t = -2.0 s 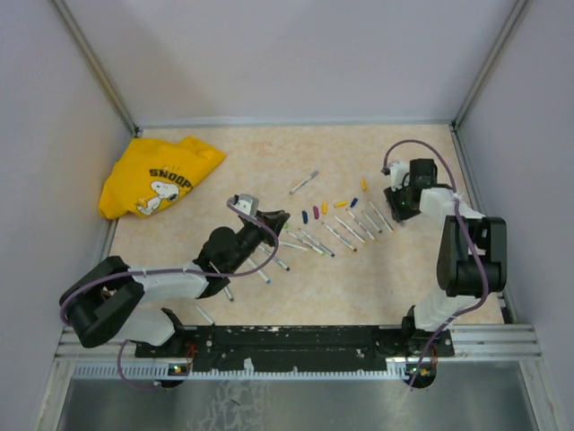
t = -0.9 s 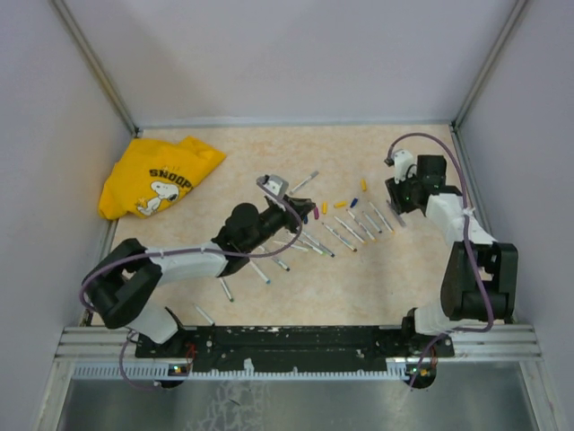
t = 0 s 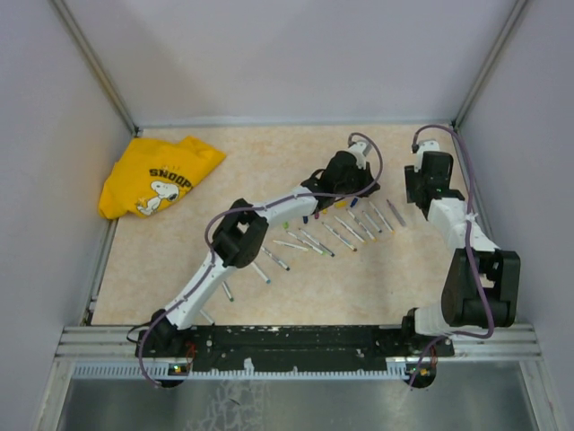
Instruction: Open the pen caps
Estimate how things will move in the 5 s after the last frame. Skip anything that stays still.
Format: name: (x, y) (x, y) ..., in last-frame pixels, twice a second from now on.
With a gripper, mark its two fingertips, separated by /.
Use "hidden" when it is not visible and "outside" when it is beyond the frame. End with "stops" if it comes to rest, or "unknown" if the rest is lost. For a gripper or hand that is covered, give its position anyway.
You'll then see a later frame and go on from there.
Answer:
robot's left gripper: (377, 187)/(378, 187) (376, 183)/(379, 183) (373, 185)/(378, 186) (369, 185)/(377, 187) (358, 171)/(372, 178) (281, 159)/(297, 166) (279, 170)/(296, 178) (279, 170)/(296, 180) (286, 176)/(299, 183) (295, 182)/(301, 186) (298, 184)/(298, 184)
robot's right gripper: (416, 193)/(432, 191) (415, 193)/(431, 191) (414, 192)/(430, 191) (413, 193)/(429, 191) (409, 192)/(425, 190) (380, 204)/(394, 196) (373, 210)/(388, 199) stops

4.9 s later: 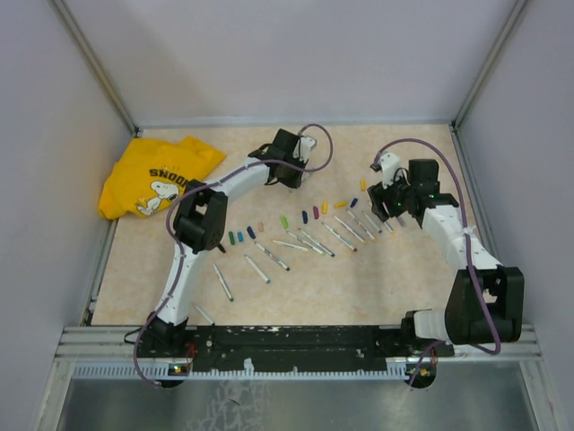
white marker pen with grey tip: (301, 182) (293, 172) (303, 192) (317, 202) (326, 210) (328, 213) (326, 223) (326, 232) (325, 234) (317, 238) (317, 239)
grey pen cap: (309, 173) (299, 162) (306, 180) (320, 186) (330, 194) (330, 196) (323, 205) (321, 213) hidden (266, 159) hidden
robot's left gripper: (298, 184)/(299, 185) (289, 186)/(289, 186) (292, 199)/(292, 199) (315, 210)/(315, 210) (327, 222)/(327, 222) (325, 221)/(328, 225) (297, 207)/(305, 223) (317, 205)/(319, 211) (326, 210)/(326, 210) (277, 160)/(277, 160) (252, 174)/(252, 174)
robot's right gripper: (372, 210)/(388, 199) (357, 211)/(371, 200) (341, 211)/(351, 201) (326, 212)/(333, 206) (322, 212)/(327, 207) (323, 213)/(323, 212) (320, 221)/(321, 219) (319, 229)/(319, 228) (319, 231)/(319, 230) (308, 236)/(309, 235) (312, 238)/(312, 236)

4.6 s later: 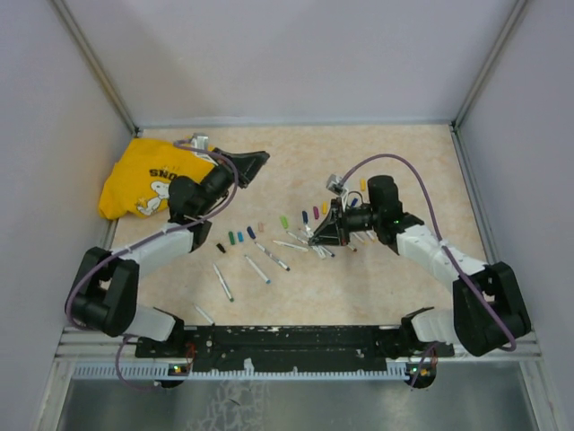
white marker pen with grey tip: (314, 240) (318, 239) (323, 239) (323, 239) (324, 239) (322, 236) (312, 221) (301, 205) (292, 196) (285, 197) (278, 199)
grey pen cap: (266, 159) hidden hidden hidden hidden hidden hidden hidden hidden hidden (257, 189)
robot's left gripper: (266, 153)/(267, 153) (251, 187)/(251, 187) (249, 205)/(250, 205) (248, 206)/(248, 206) (243, 207)/(243, 207) (240, 208)/(240, 208) (241, 203)/(241, 203) (245, 189)/(245, 189) (249, 190)/(249, 190) (253, 187)/(254, 187) (249, 191)/(252, 188)
robot's right gripper: (309, 240)/(309, 238) (314, 237)/(314, 235) (317, 237)/(317, 235) (318, 237)/(318, 236) (318, 237)/(318, 236) (318, 237)/(319, 236) (318, 233)/(319, 231) (305, 205)/(305, 204) (285, 197)/(286, 195) (273, 198)/(274, 197) (272, 199)/(273, 198)

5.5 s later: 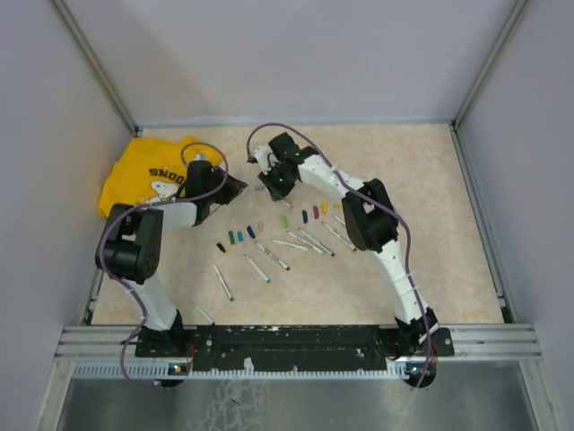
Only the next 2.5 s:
robot's left gripper: (241, 188)/(245, 184) (212, 193)/(221, 187) (198, 194)/(220, 191) (209, 178)/(230, 182) (204, 163)/(228, 170) (201, 165)/(227, 176)
robot's right gripper: (273, 201)/(275, 198) (273, 203)/(277, 197) (294, 186)/(305, 171) (360, 171)/(385, 154) (371, 163)/(400, 148) (378, 161)/(410, 150)

